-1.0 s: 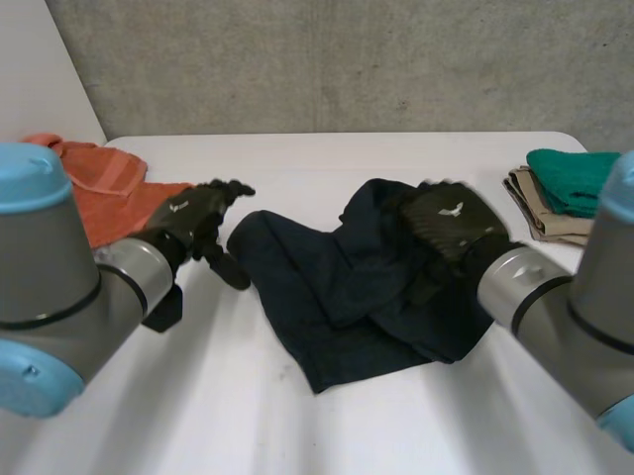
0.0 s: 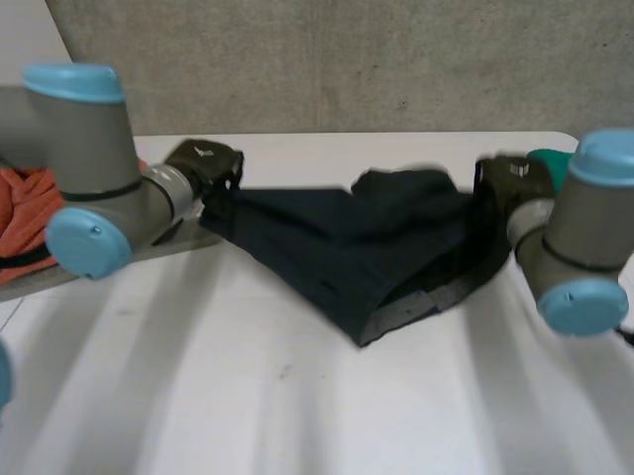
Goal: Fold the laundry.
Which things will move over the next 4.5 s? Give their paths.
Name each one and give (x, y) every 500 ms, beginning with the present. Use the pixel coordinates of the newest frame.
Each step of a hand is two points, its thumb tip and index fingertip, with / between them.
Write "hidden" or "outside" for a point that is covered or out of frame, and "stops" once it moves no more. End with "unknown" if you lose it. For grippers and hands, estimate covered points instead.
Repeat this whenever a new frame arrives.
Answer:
dark navy shorts: (365, 245) (350, 241) (339, 242) (335, 232) (297, 113) (299, 159) (336, 226) (345, 237) stops
left robot hand: (222, 214)/(234, 194) (228, 267)/(246, 197) (162, 274)/(194, 197) (204, 271)/(219, 243) outside (137, 30)/(149, 12) (172, 75)/(159, 2) (200, 250)/(211, 187) (241, 313)/(259, 278) (232, 317)/(246, 291)
right robot hand: (474, 226)/(475, 202) (445, 176)/(429, 112) (417, 274)/(404, 196) (403, 232)/(393, 199) outside (452, 47)/(448, 28) (430, 104)/(438, 20) (452, 258)/(428, 181) (444, 287)/(428, 245) (469, 283)/(456, 262)

